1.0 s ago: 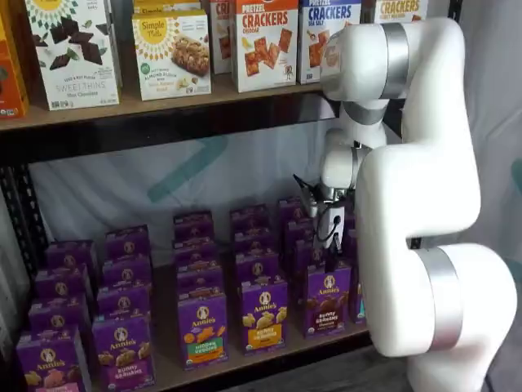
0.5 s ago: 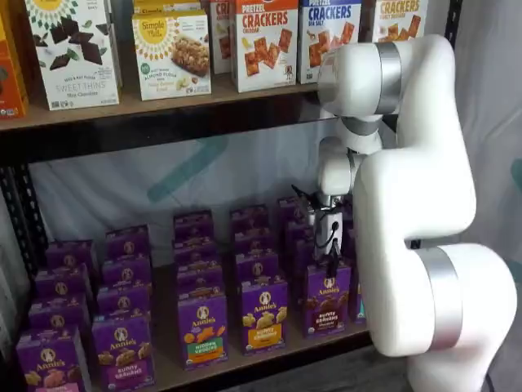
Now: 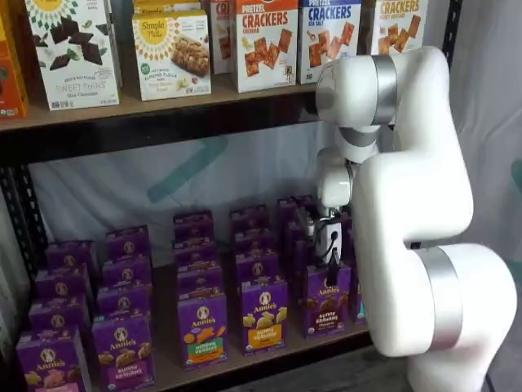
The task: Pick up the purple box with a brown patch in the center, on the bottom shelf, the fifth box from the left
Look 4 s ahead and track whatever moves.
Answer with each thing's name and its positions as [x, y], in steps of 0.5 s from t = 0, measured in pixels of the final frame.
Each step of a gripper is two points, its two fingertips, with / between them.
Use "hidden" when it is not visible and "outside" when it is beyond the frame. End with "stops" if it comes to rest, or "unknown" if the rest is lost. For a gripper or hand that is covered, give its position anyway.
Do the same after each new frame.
purple Annie's box with brown patch: [327, 300] [327, 300] [327, 300] [327, 301] [327, 301] [327, 302] [328, 304] [333, 312] [337, 318]
robot gripper: [331, 286]/[324, 270] [331, 294]/[324, 278] [329, 296]/[325, 283] [329, 296]/[325, 287] [328, 296]/[325, 288] [328, 296]/[325, 288] [328, 297]/[325, 289] [331, 303]/[329, 295] [337, 308]/[334, 300]

